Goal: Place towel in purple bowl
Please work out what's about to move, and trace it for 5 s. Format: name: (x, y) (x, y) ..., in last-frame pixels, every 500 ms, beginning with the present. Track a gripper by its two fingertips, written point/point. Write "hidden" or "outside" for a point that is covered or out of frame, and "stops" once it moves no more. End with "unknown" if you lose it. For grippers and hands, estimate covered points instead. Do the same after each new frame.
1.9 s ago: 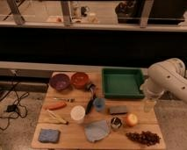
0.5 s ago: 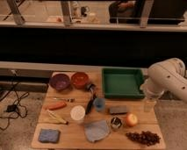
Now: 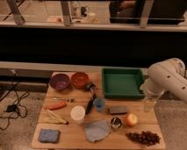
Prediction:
robot's right gripper: (146, 109)/(141, 87) (146, 109)/(141, 87) (141, 117)/(134, 95) (135, 129)/(124, 106) (127, 138)/(114, 116) (115, 144)/(101, 122) (112, 146)/(98, 125) (108, 144)/(95, 124) (109, 145)/(95, 126) (108, 147)/(95, 128) (106, 148)/(93, 129)

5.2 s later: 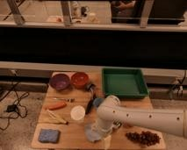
light blue-gray towel: (97, 131) (97, 131) (97, 131) (97, 132) (98, 133) (100, 138) (101, 140) stops
robot's right gripper: (106, 147)/(92, 128) (106, 147)/(91, 128) (106, 147)/(92, 129) (107, 148)/(92, 131) (105, 148)/(92, 133) (104, 147)/(93, 135) (104, 148)/(94, 137) (100, 143)/(97, 140) (100, 145)/(96, 141) (99, 144)/(96, 140) (99, 144)/(96, 140)

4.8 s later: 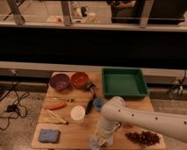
light blue-gray towel: (100, 141) (100, 141) (100, 141) (100, 141) (100, 141) (99, 140) (93, 135) (85, 129) (78, 118) (76, 113) (73, 109)
robot's right gripper: (99, 144)/(96, 140) (99, 144)/(96, 140) (99, 144)/(96, 140) (99, 144)/(96, 140) (99, 144)/(96, 140) (99, 143)/(96, 140) (94, 138)/(91, 134) (84, 133)/(80, 129) (76, 119)/(72, 116) (75, 115)/(72, 112) (72, 112)/(69, 109)

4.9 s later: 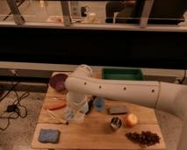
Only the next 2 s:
light blue-gray towel: (75, 111) (63, 99) (62, 94) (59, 89) (55, 84)
robot's right gripper: (74, 114)/(71, 111) (61, 102)/(58, 99) (59, 97)/(56, 95) (55, 95)/(52, 93) (52, 87)/(49, 85)

